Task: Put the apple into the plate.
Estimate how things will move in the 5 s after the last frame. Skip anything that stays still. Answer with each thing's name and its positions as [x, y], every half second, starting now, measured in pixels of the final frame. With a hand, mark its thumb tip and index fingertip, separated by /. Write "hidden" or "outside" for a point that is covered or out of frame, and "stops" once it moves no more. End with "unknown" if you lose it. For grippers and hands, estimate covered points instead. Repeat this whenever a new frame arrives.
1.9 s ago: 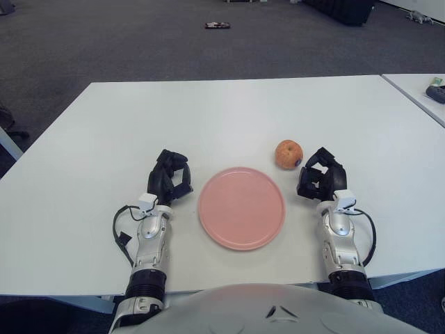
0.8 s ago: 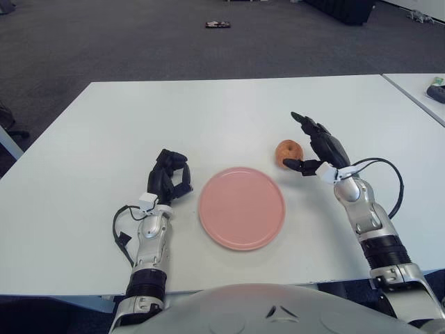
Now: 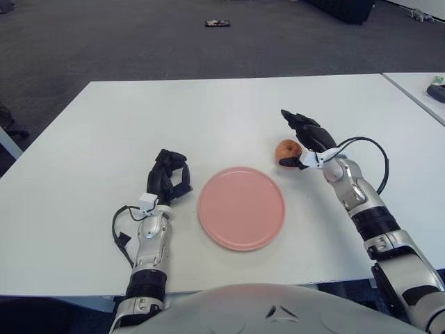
red-yellow apple: [289, 154] [289, 154] [289, 154] [289, 154] [289, 153] [291, 153] [291, 149] [287, 141] [286, 138] [282, 136] [272, 148]
left robot hand: [186, 165]/[186, 159] [185, 165]/[185, 159] [185, 165]/[185, 159] [186, 167]/[185, 159] [187, 170]/[184, 159] stops
right robot hand: [280, 162]/[282, 111] [281, 168]/[279, 121] [283, 171]/[278, 127] [281, 168]/[277, 129] [280, 167]/[277, 135] [280, 167]/[279, 142] [279, 164]/[280, 136] [277, 156]/[278, 126] [275, 152]/[280, 120] [271, 152]/[275, 117] [266, 169]/[259, 131]

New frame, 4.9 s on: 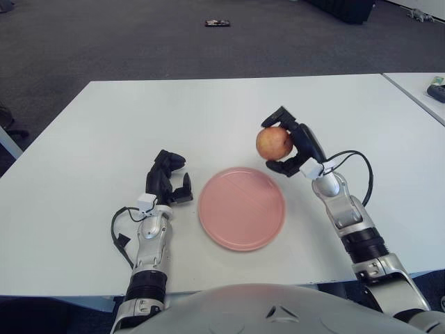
red-yellow apple: [274, 143] [262, 168] [256, 183] [256, 192] [256, 195] [253, 196] stops
right robot hand: [267, 163]/[262, 125] [264, 191]/[244, 154] [261, 206]/[236, 172] [261, 213]/[235, 182] [261, 217]/[236, 185] [256, 217]/[228, 174] [251, 216]/[223, 163] [251, 213]/[226, 153] [262, 186]/[246, 134] [281, 152]/[277, 120] [298, 151]/[297, 141]

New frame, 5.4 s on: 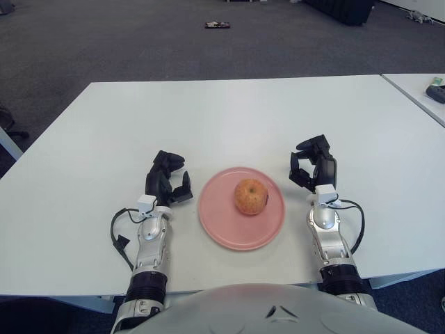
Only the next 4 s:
right robot hand: [293, 154]/[297, 148] [292, 159]/[297, 155] [288, 166]/[292, 161] stops

